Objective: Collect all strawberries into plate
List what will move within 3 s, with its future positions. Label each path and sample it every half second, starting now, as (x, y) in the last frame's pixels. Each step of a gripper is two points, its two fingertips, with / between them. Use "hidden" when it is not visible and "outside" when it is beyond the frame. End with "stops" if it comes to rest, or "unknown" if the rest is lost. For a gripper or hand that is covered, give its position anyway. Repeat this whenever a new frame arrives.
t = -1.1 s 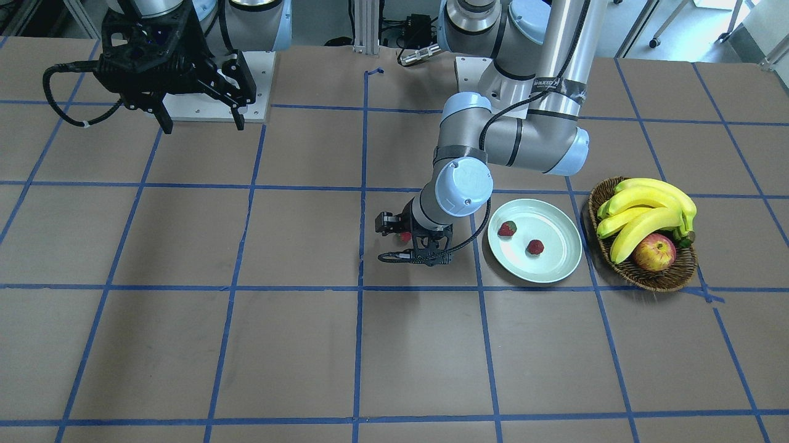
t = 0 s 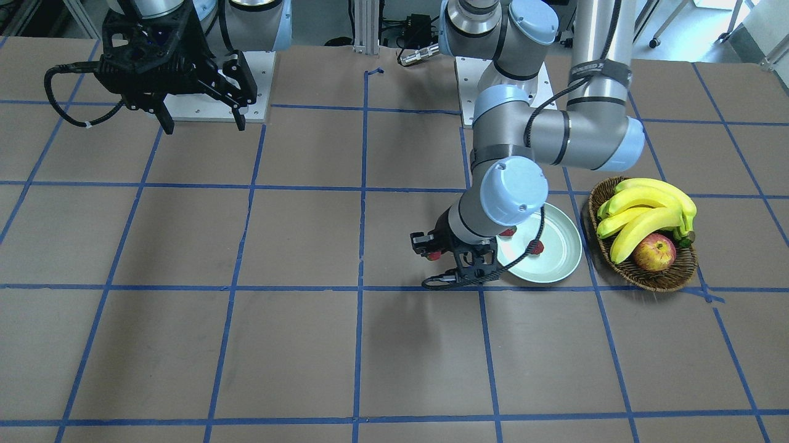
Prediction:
red strawberry: (434, 252) (480, 242) (525, 231) (527, 229) (518, 230) stops
robot's left gripper: (439, 249)/(423, 251) (525, 248)/(509, 251) (540, 228)/(525, 228) (550, 225)/(519, 225) (597, 230)/(548, 232) (629, 184)/(570, 187) (613, 164)/(553, 165)

